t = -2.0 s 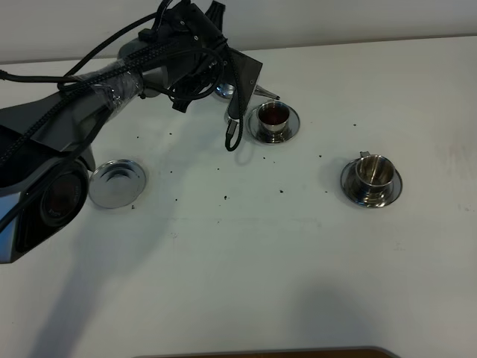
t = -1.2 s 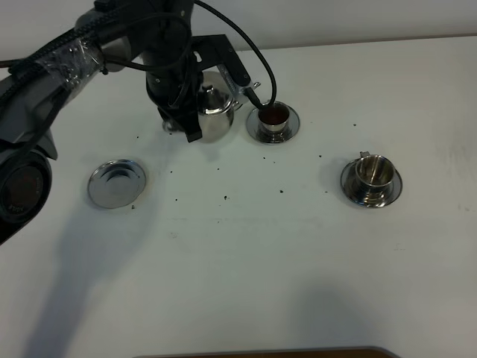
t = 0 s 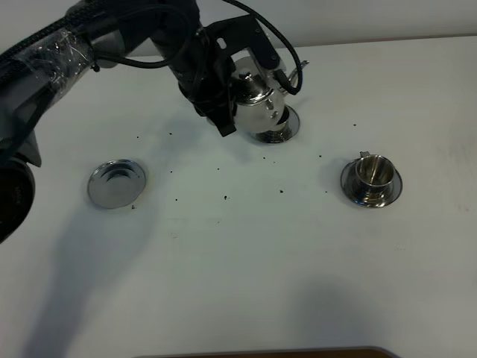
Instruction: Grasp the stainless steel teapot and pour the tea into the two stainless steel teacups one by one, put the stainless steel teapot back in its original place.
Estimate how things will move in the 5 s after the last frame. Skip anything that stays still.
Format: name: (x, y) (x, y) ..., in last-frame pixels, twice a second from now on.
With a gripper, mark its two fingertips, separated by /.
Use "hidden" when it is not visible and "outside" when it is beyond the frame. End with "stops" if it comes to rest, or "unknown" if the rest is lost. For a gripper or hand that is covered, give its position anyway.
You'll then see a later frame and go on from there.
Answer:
stainless steel teapot: (258, 98) (316, 108) (329, 111) (328, 112) (327, 113) (330, 112) (333, 110) (337, 114) (342, 110) (348, 107) (356, 105)
black robot gripper: (223, 107)/(230, 114) (279, 109)/(283, 117) (292, 100)/(293, 108) (295, 92)/(294, 101) (303, 86)/(299, 94) (311, 82)/(306, 88) (319, 78)/(312, 83) (326, 81)/(318, 86) (334, 77)/(326, 81) (342, 74)/(334, 77) (353, 73)/(345, 75)

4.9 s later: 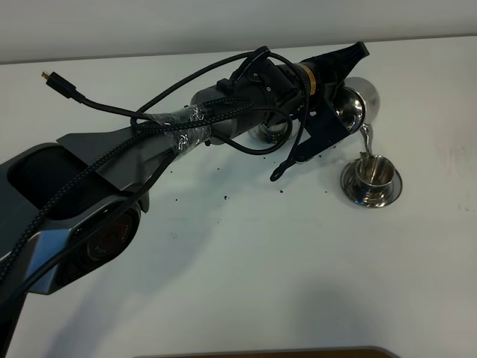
stainless steel teapot: (355, 106) (363, 103) (369, 100) (374, 97) (379, 94) (383, 92) (385, 91) (382, 93) (373, 96) (365, 94) (349, 85)
black robot gripper: (352, 73)/(344, 75) (362, 70)/(354, 71) (369, 67)/(360, 68) (374, 64)/(366, 64) (379, 61)/(371, 61) (383, 59)/(375, 59) (384, 58)/(376, 58) (380, 59)/(372, 59) (369, 63)/(361, 64) (350, 64)/(344, 69) (314, 73)/(312, 82)

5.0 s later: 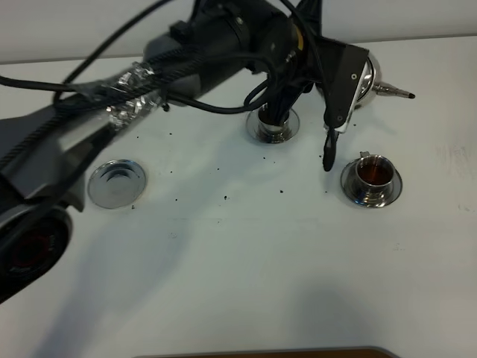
stainless steel teapot: (353, 81) (312, 130) (308, 148) (278, 152) (192, 140) (119, 151) (88, 157) (92, 158) (102, 160) (110, 162) (110, 163)
black robot gripper: (317, 67)/(315, 76) (273, 138)/(279, 146) (271, 162)/(278, 169) (243, 172)/(250, 178) (159, 167)/(168, 172) (95, 187)/(105, 191) (71, 195)/(81, 196) (76, 195)/(86, 196) (86, 195)/(96, 196) (94, 196)/(104, 196) (95, 197)/(104, 198)

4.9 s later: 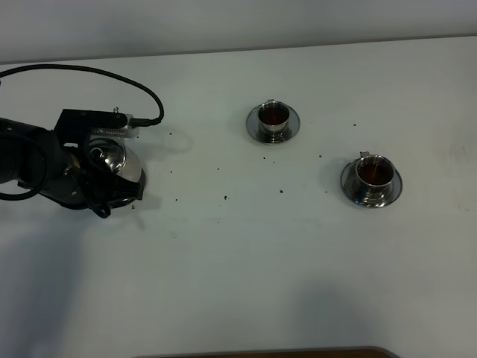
black robot gripper: (95, 197)/(104, 198) (95, 197)/(105, 198) (93, 196)/(109, 197) (88, 199)/(114, 200) (76, 205)/(107, 209) (35, 263)/(67, 269) (6, 345)/(39, 346) outside outside outside outside

